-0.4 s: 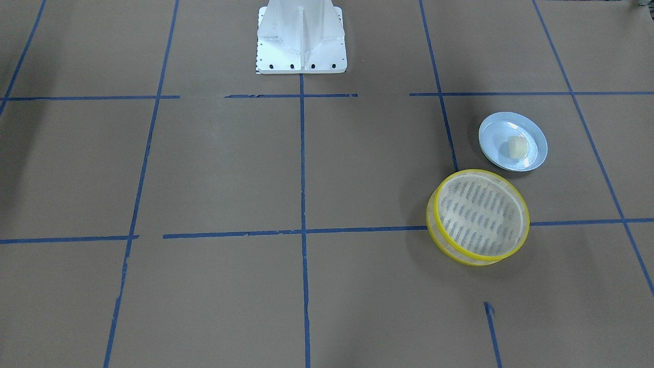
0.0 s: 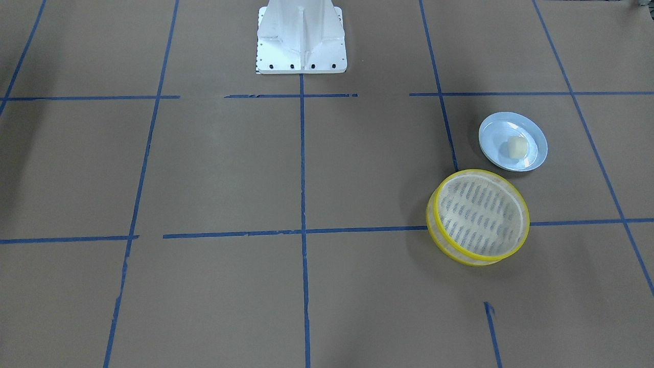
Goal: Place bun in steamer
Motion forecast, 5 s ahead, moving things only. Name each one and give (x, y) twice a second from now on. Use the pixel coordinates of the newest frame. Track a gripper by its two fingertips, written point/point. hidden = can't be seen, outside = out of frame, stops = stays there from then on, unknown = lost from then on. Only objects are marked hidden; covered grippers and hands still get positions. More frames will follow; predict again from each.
robot's left gripper: outside outside outside/(636, 144) (608, 156)/(572, 148) (556, 157)/(522, 153) (537, 151)/(506, 148) (534, 155)/(504, 154) (530, 154)/(503, 152) (523, 151)/(501, 150) (517, 150)/(507, 149) (513, 141)/(505, 141)

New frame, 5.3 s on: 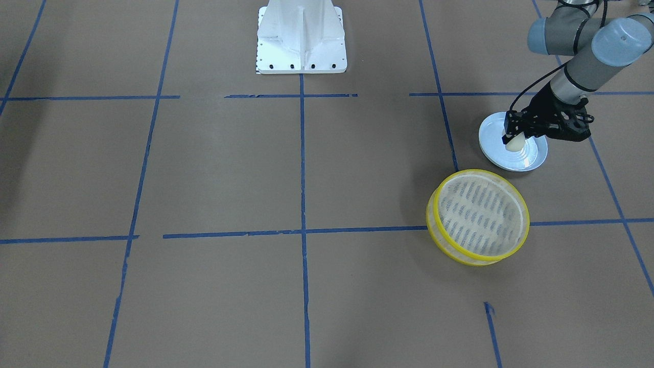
white bun: (515, 141) (501, 166) (488, 191) (479, 209) stops
robot's left gripper: (512, 143)/(504, 142) (489, 175)/(479, 176) (480, 203)/(470, 204) (480, 213)/(470, 214) (481, 215)/(468, 216) (492, 214)/(462, 216) (527, 216)/(491, 219) (609, 196)/(568, 195) outside outside outside

